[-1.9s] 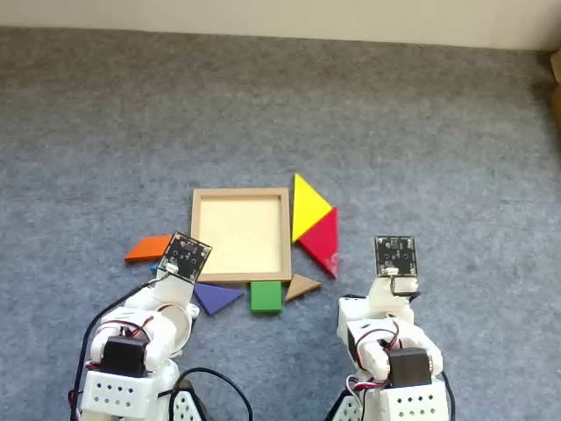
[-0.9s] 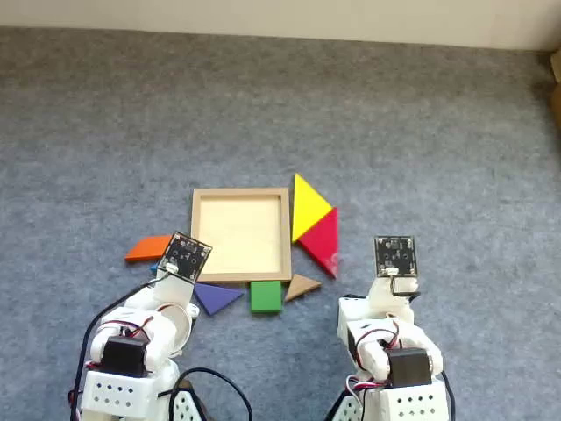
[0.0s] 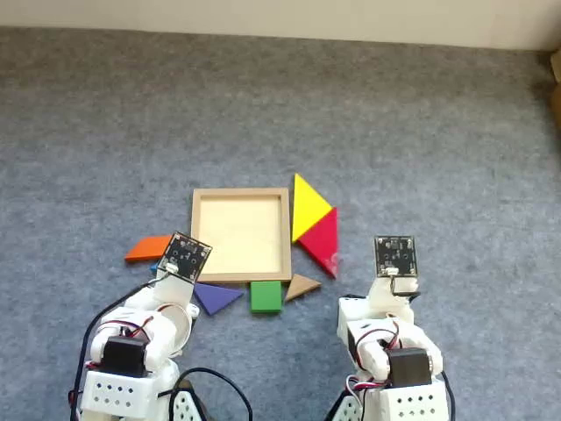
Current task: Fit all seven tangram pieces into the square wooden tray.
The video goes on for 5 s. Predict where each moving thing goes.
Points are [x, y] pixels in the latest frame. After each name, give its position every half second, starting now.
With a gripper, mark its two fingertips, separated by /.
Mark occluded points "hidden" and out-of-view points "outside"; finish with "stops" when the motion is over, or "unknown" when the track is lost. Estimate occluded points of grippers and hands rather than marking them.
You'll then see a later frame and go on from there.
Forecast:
right gripper: [368, 328]/[377, 328] [353, 296]/[368, 297] [338, 265]/[359, 267] [323, 233]/[351, 236] [308, 238]/[346, 239] [296, 234]/[340, 234] [297, 236]/[336, 235] [298, 237]/[335, 236] [299, 235]/[336, 234] [300, 232]/[337, 231] [301, 229]/[338, 229]

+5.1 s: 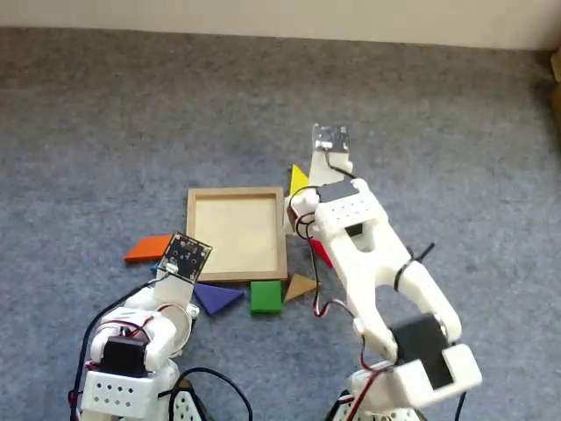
red large triangle: [323, 234] [309, 232] hidden hidden [273, 232] stops
right gripper: [302, 229]/[338, 228] [270, 231]/[307, 228] [240, 238]/[277, 233] [243, 237]/[280, 234] [249, 232]/[288, 230] [245, 222]/[287, 221] [245, 225]/[286, 221] [266, 227]/[306, 220] [283, 219]/[323, 212] [291, 204]/[332, 201] [306, 201]/[347, 199]

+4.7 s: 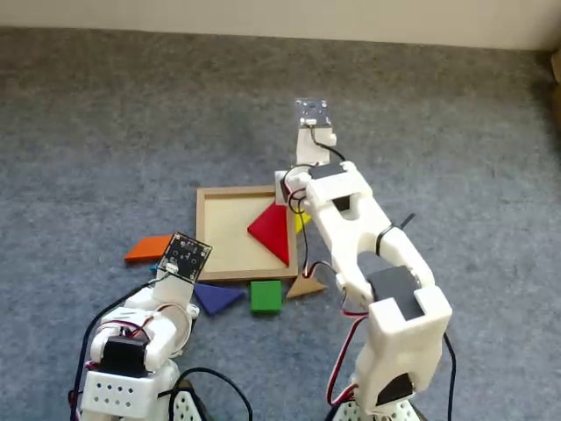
yellow large triangle: [307, 200] [307, 200] [307, 200] [307, 200] [307, 200] [307, 200] [316, 209] [334, 232] [343, 244] [344, 244] [349, 244]
right gripper: [293, 197]/[335, 196] [314, 212]/[353, 209] [324, 219]/[363, 213] [317, 202]/[358, 195] [304, 197]/[344, 189] [296, 194]/[337, 186] [303, 203]/[342, 192] [321, 219]/[357, 205] [327, 230]/[365, 220] [322, 239]/[363, 239] [327, 248]/[367, 250]

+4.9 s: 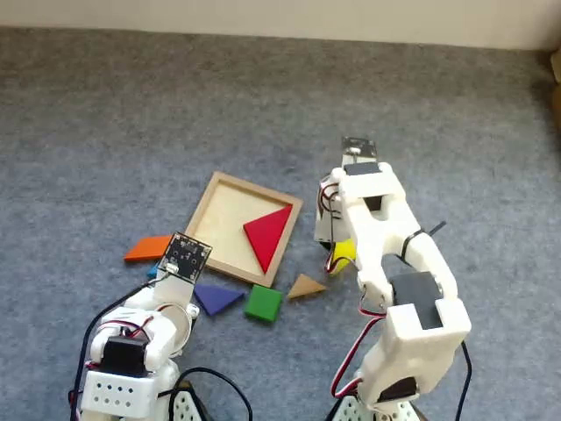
yellow large triangle: [348, 245] [354, 241] [354, 240] [354, 241] [351, 242] [350, 243] [349, 245] [349, 247] hidden [353, 233] [353, 233]
right gripper: [325, 248]/[366, 251] [336, 249]/[373, 246] [334, 245]/[372, 239] [333, 247]/[371, 240] [332, 250]/[370, 243] [334, 251]/[368, 245] [335, 254]/[365, 249] [332, 252]/[358, 247] [315, 239]/[340, 229] [310, 243]/[344, 225] [320, 241]/[354, 224]

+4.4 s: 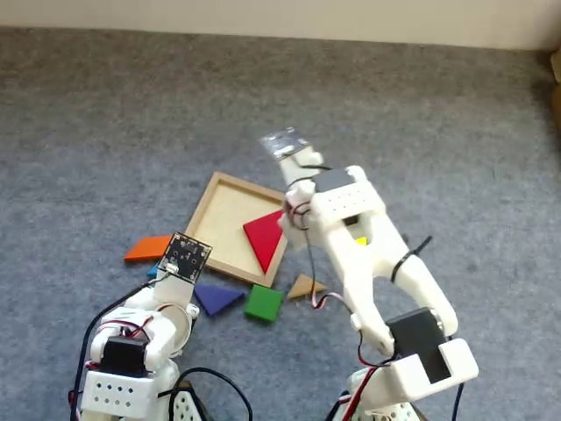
yellow large triangle: [352, 233] [353, 233] [354, 233] [353, 241] [351, 249] [351, 253] [351, 253] [349, 255] [349, 256] [346, 257] [344, 256]
right gripper: [309, 243]/[342, 225] [318, 241]/[352, 225] [327, 239]/[363, 224] [328, 238]/[364, 223] [330, 236]/[366, 221] [329, 239]/[366, 226] [330, 259]/[367, 249] [332, 266]/[367, 258] [334, 265]/[363, 259] [326, 255]/[360, 246] [325, 258]/[360, 250]

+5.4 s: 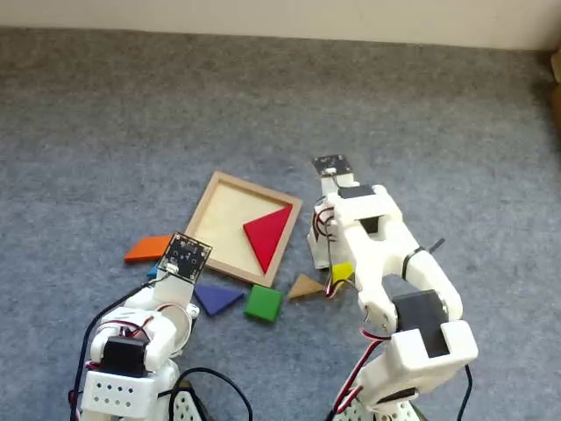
yellow large triangle: [343, 255] [338, 249] [333, 244] [330, 240] [330, 240] [331, 240] [336, 248] [341, 254] [339, 254] [339, 255] [324, 238]
right gripper: [327, 268]/[360, 261] [328, 265]/[362, 256] [330, 262]/[363, 251] [330, 260]/[365, 246] [321, 258]/[353, 239] [319, 256]/[349, 234] [323, 255]/[350, 236] [326, 253]/[358, 236] [326, 264]/[358, 246] [328, 269]/[357, 252] [318, 258]/[344, 241]

